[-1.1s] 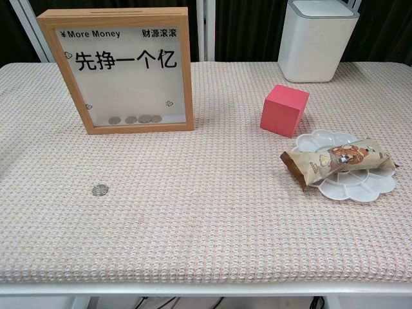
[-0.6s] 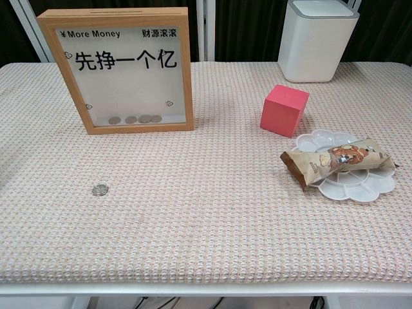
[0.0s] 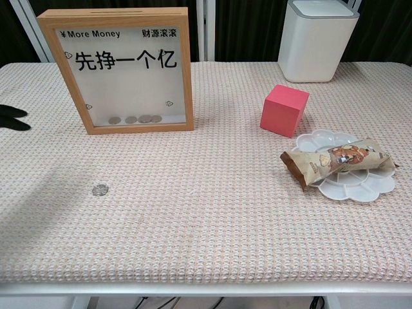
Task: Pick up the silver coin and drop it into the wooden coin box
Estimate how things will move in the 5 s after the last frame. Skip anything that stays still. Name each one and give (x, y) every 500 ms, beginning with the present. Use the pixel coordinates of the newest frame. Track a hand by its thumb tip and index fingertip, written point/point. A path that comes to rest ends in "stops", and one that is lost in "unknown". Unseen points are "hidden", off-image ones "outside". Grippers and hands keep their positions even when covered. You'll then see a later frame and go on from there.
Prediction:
silver coin: (100, 190) (100, 190) (100, 190) (100, 190) (100, 189) (100, 189) (99, 189) (99, 188) (99, 187) (91, 187) (71, 187)
five-fingered robot hand: (0, 198)/(30, 127) (61, 206)/(95, 163) (76, 207)/(101, 177) (81, 206)/(102, 184) (86, 204)/(104, 187) (93, 199)/(104, 188) (97, 195)/(103, 186) (98, 192)/(101, 183) (99, 190)/(100, 184) (91, 189)/(90, 185) (71, 189)/(70, 185)

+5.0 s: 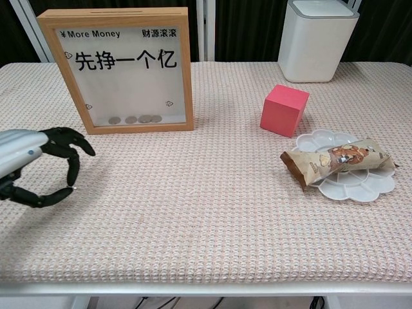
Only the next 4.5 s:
silver coin: (71, 187) hidden hidden hidden (111, 0) (112, 5) (117, 50) (127, 116) (126, 120) (126, 120)
five-fingered robot hand: (71, 189)/(70, 185) outside outside outside outside (110, 5)/(111, 2) (109, 8)/(112, 3) (109, 8)/(113, 3) outside outside

